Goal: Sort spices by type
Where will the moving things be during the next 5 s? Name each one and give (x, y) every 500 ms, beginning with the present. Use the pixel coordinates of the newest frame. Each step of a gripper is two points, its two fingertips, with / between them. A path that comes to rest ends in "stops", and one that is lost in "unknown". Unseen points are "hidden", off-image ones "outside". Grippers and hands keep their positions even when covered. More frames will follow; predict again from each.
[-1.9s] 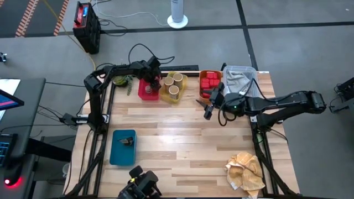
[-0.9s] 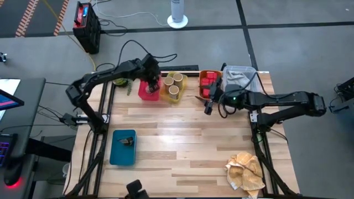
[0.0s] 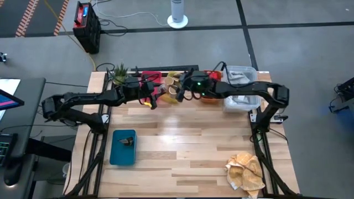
small spice jar with gray lid: (161, 89) (162, 88) (162, 88) (162, 88) (155, 122) (145, 165) (142, 182) (142, 182) hidden hidden hidden
robot's left gripper: (164, 85)/(166, 92) (164, 85)/(166, 91) (164, 85)/(166, 92) (163, 85)/(166, 93) (162, 91)/(163, 95) (156, 119)/(156, 123) (143, 150)/(141, 154) (140, 172)/(137, 176) (145, 182)/(140, 193) (145, 177)/(141, 190) (145, 174)/(142, 183)
robot's right gripper: (169, 84)/(174, 75) (165, 85)/(169, 76) (164, 86)/(168, 77) (164, 87)/(168, 78) (166, 90)/(169, 81) (177, 98)/(180, 90) (180, 101)/(183, 93) (177, 105)/(182, 97) (177, 113)/(181, 105) stops

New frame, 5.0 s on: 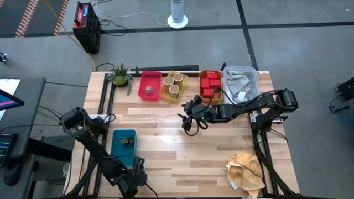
robot's left gripper: (145, 174)/(142, 183) (149, 167)/(147, 178) (151, 165)/(149, 173) (151, 149)/(150, 156) (154, 104)/(156, 110) (153, 73)/(157, 77) (151, 77)/(155, 80) (151, 74)/(156, 80) (152, 88)/(155, 95) (143, 98)/(145, 106) (140, 103)/(142, 112)
robot's right gripper: (177, 114)/(181, 105) (177, 114)/(181, 105) (177, 114)/(181, 106) (183, 108)/(188, 99) (188, 109)/(193, 100) (189, 109)/(194, 100) (190, 109)/(195, 100) (195, 106)/(200, 97) (207, 106)/(210, 97) (212, 105)/(215, 96) (219, 106)/(222, 97)

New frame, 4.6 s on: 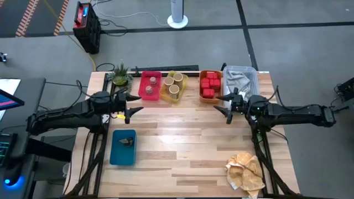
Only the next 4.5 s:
robot's left gripper: (142, 98)/(143, 107) (141, 106)/(143, 115) (144, 119)/(143, 128) (143, 124)/(142, 133) stops
robot's right gripper: (214, 106)/(216, 97) (221, 106)/(223, 97) stops

